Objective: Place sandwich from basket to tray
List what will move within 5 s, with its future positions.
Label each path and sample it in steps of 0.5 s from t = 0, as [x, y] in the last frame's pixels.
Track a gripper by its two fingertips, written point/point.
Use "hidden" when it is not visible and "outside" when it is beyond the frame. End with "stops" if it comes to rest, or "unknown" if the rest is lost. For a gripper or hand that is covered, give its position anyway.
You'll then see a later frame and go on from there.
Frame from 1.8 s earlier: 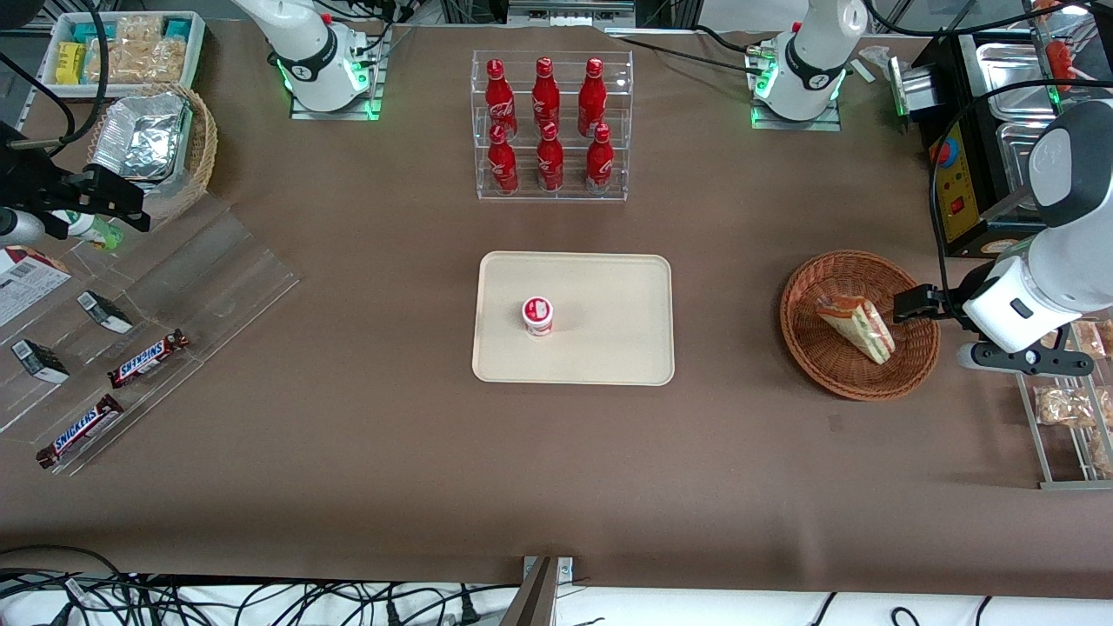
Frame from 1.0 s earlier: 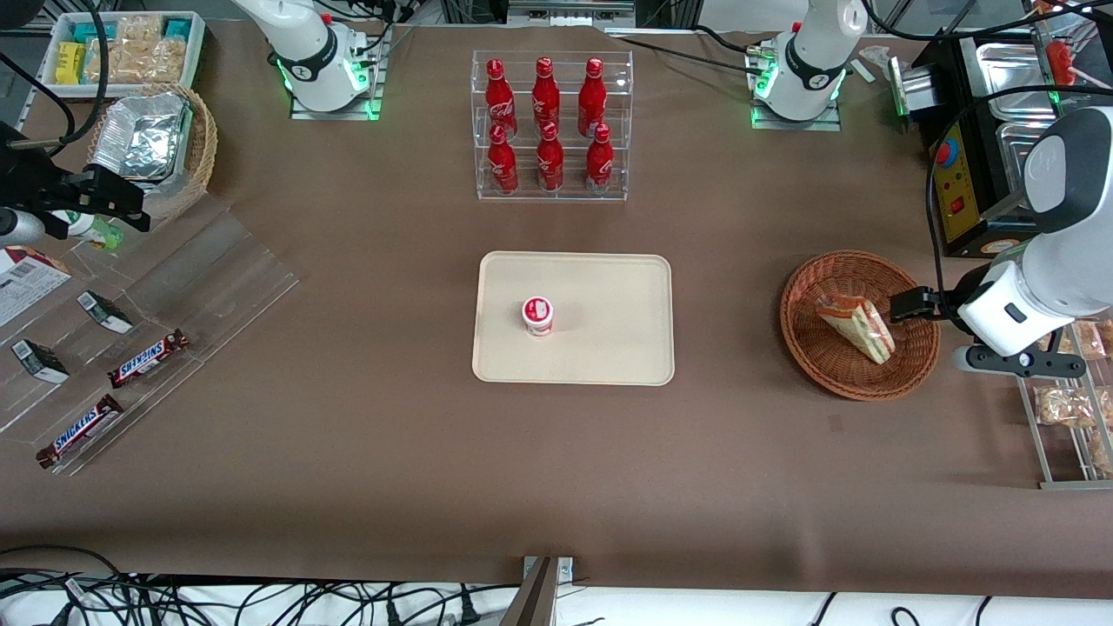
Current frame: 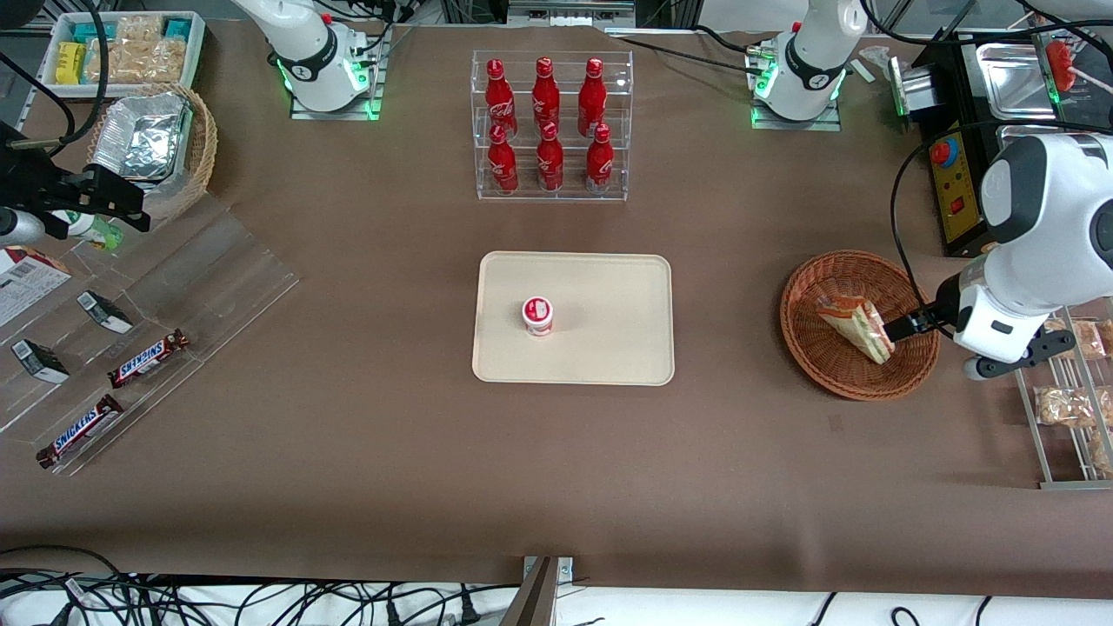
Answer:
gripper: [891, 334]/[944, 314] [887, 333]/[927, 303] [873, 332]/[908, 300] [868, 337]/[895, 302] [867, 340]/[894, 304] [857, 337]/[882, 301] [835, 332]/[862, 297] [834, 328]/[863, 294] [841, 330]/[871, 295] [849, 328]/[869, 305] [851, 325]/[866, 308]

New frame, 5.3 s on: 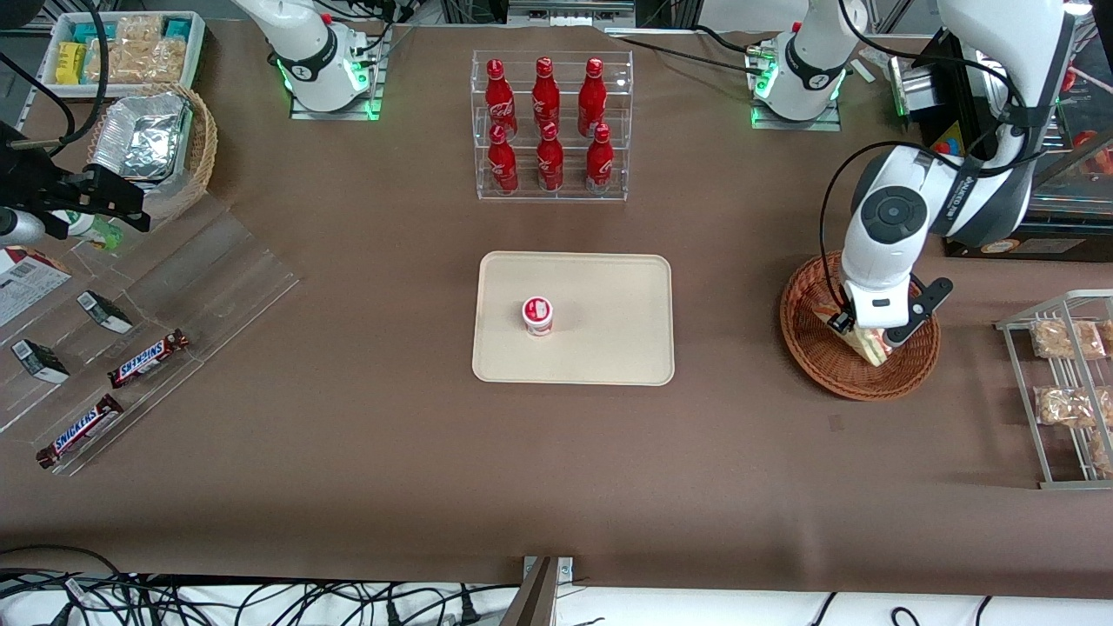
wrapped triangular sandwich: [854, 330] [833, 322] [743, 288] [661, 284] [620, 289] [612, 298] [611, 306] [612, 310] [614, 315] stops
gripper: [847, 327]/[864, 309] [834, 320]/[856, 303] [736, 278]/[764, 270] [646, 269]/[672, 267] [603, 268]/[628, 267] [598, 280]/[622, 279] [602, 290]/[626, 289] [603, 298]/[626, 296] stops

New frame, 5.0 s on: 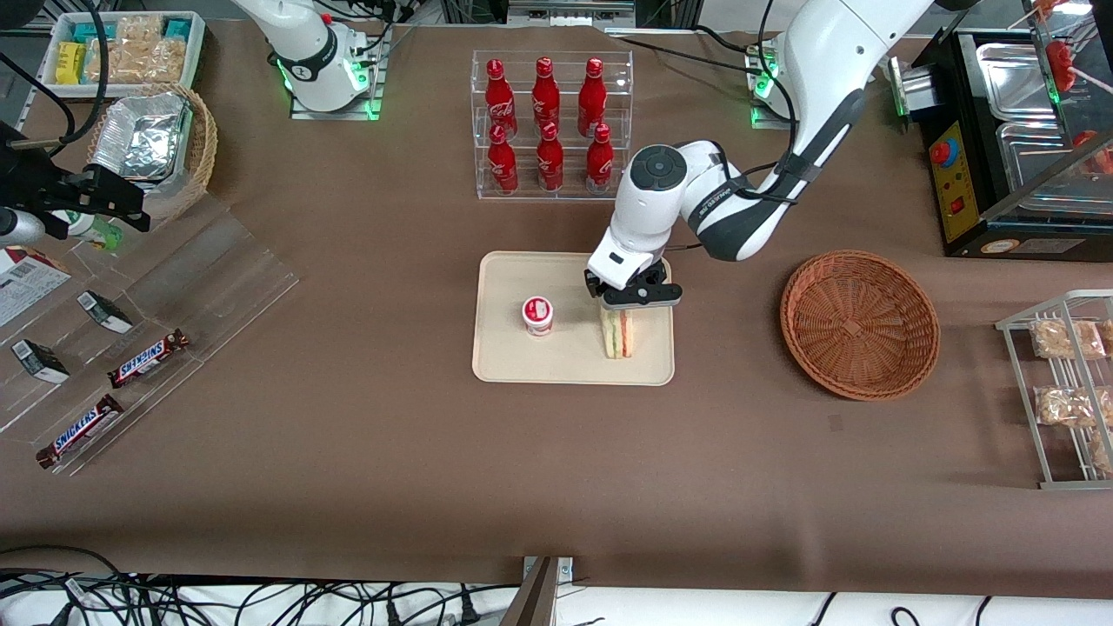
gripper: [605, 303]/[629, 300] [602, 306]/[635, 303] [597, 307]/[642, 300] [589, 305]/[633, 294] [595, 299]/[642, 288] [669, 318]/[722, 305] [776, 334]/[833, 324] [826, 341]/[884, 330] [888, 331]/[953, 336] [912, 308]/[982, 315] [915, 304]/[986, 313]

